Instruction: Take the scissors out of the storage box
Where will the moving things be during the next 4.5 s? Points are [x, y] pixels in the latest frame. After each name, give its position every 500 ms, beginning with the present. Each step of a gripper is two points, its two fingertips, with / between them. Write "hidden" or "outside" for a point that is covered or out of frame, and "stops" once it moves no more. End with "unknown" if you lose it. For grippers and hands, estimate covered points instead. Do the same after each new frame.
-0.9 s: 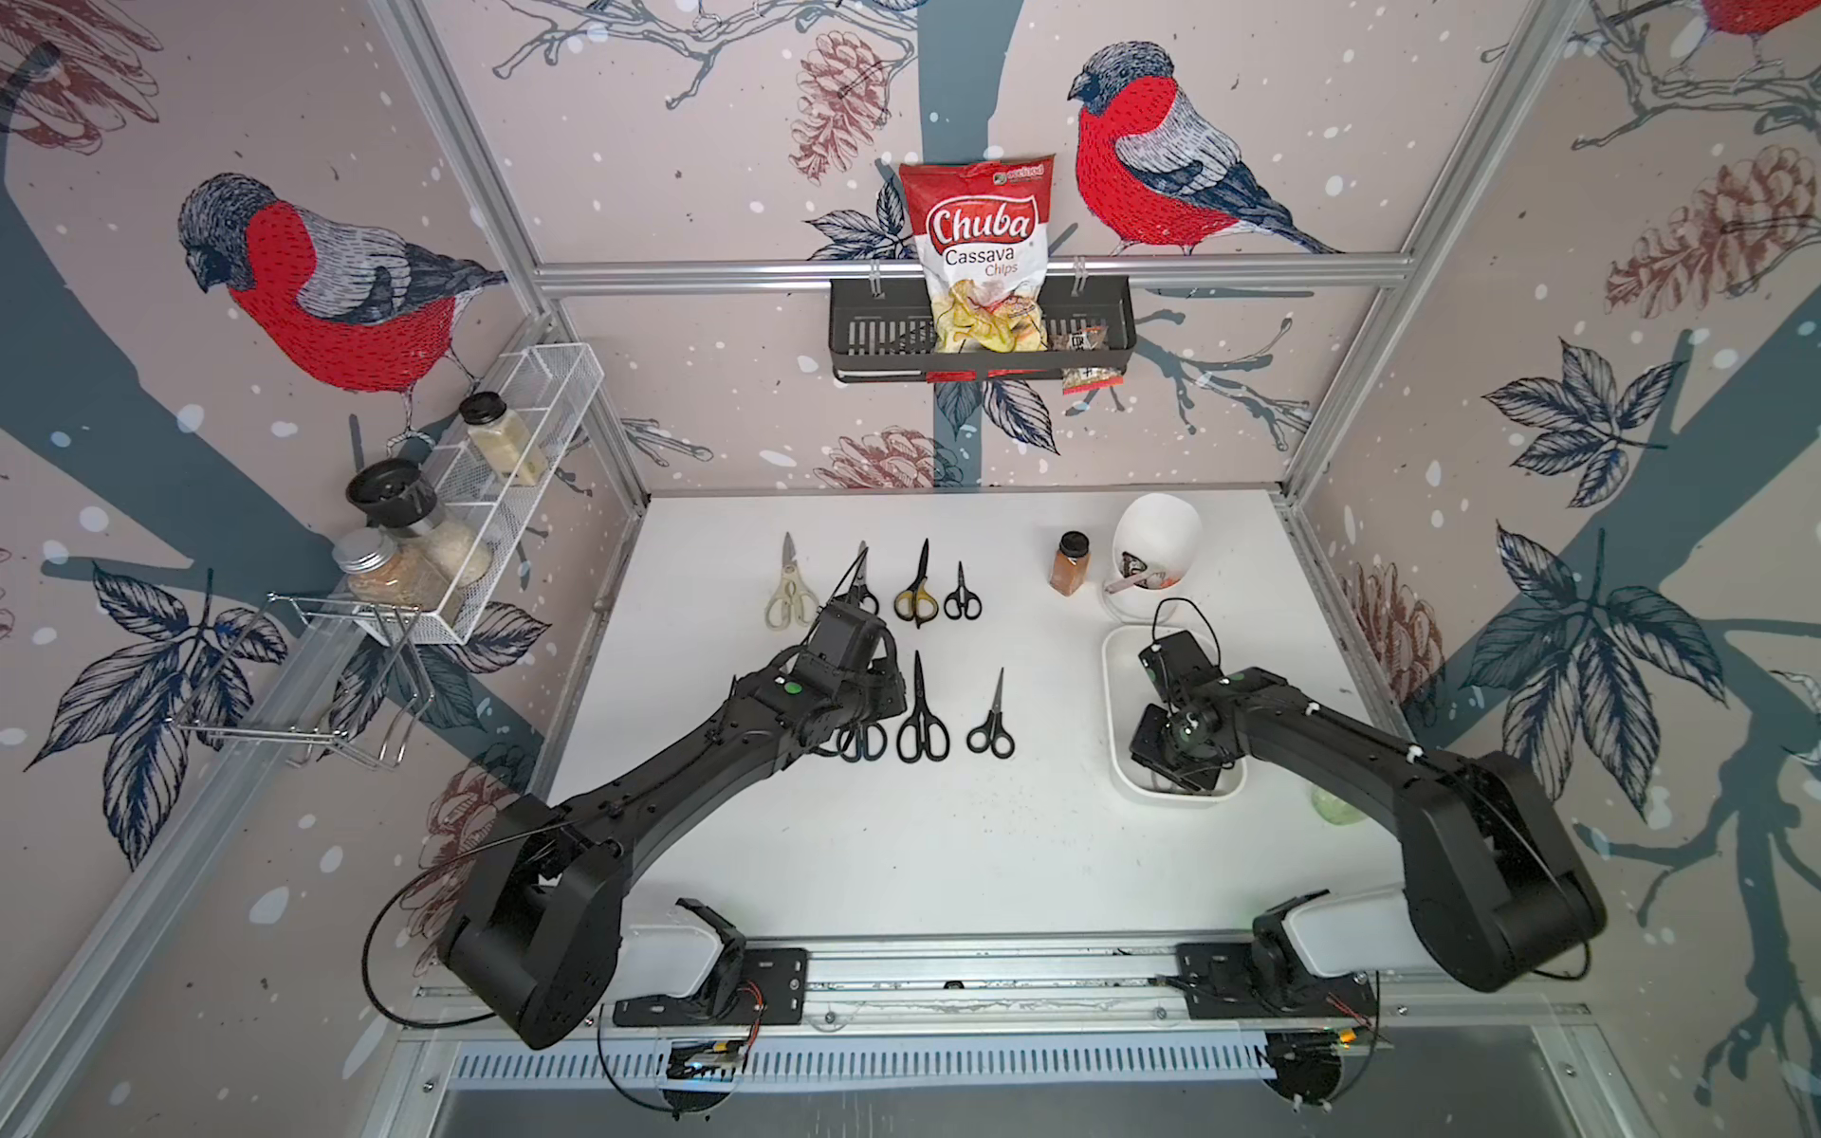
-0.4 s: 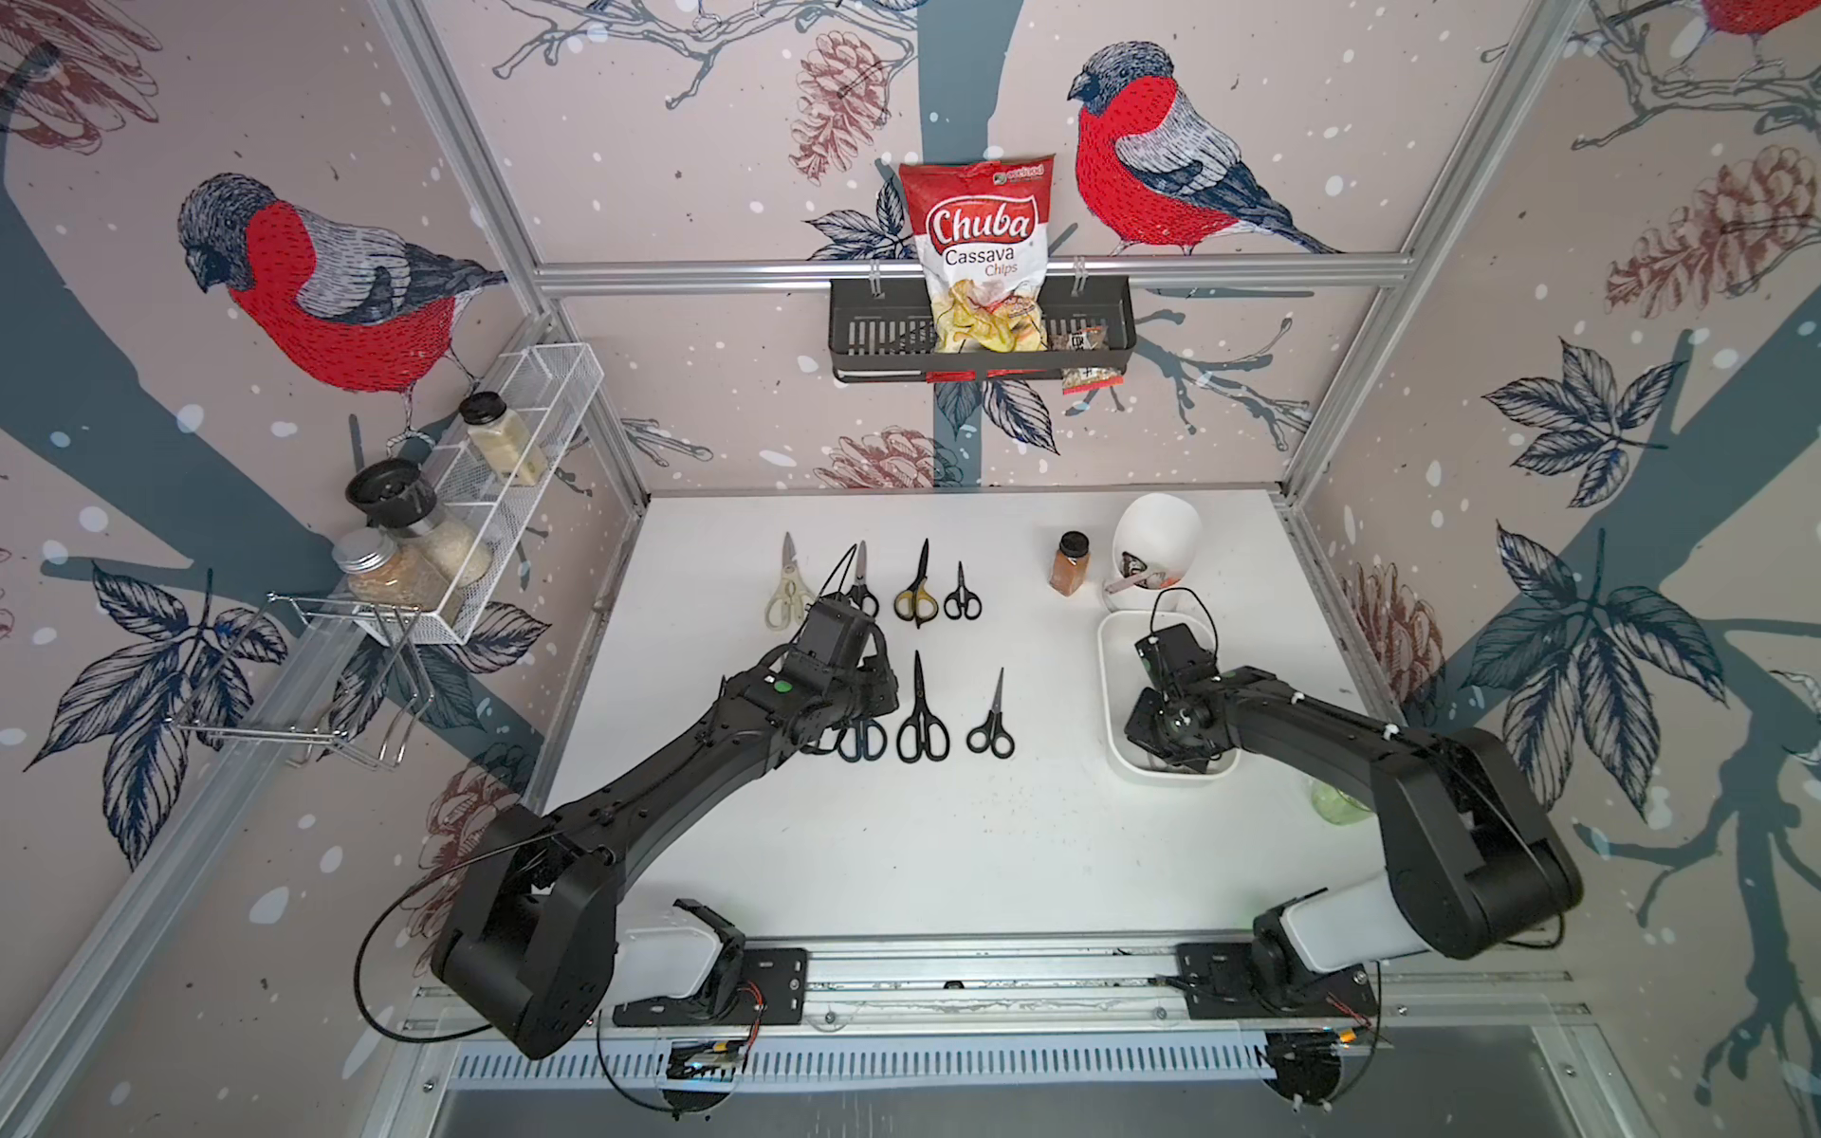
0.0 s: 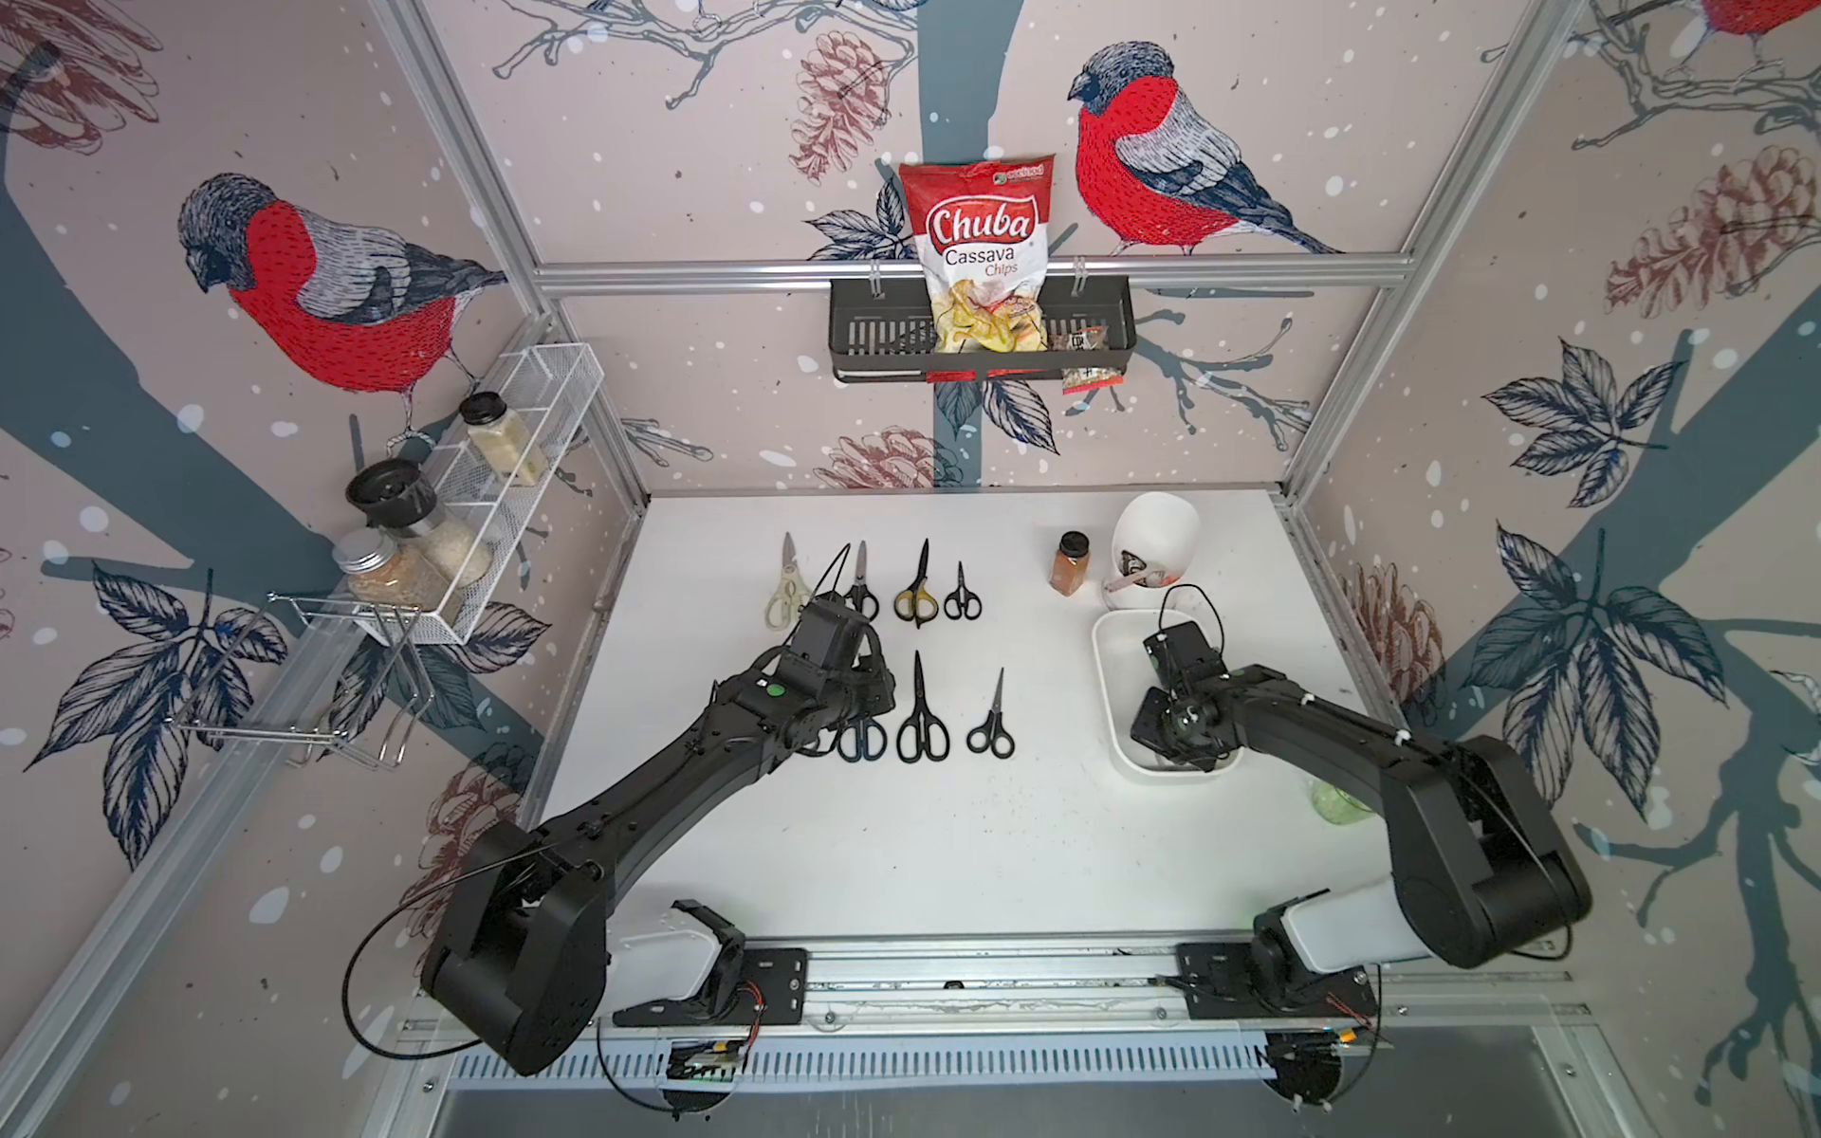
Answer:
robot's left gripper: [871, 686]/[891, 680] [871, 689]/[891, 683] [833, 697]/[852, 687] [783, 692]/[802, 680] [769, 696]/[797, 679] [758, 706]/[796, 683] [735, 674]/[789, 658] [711, 656]/[771, 649] [710, 648]/[775, 642] [707, 641]/[773, 635]
robot's right gripper: [1155, 741]/[1157, 742] [1170, 724]/[1172, 725] [1093, 694]/[1096, 695] [1047, 721]/[1049, 722] [1026, 709]/[1027, 710] [1014, 700]/[1034, 710] [1048, 634]/[1074, 639] [1229, 655]/[1259, 664] [1202, 645]/[1271, 656] [1211, 627]/[1281, 642]

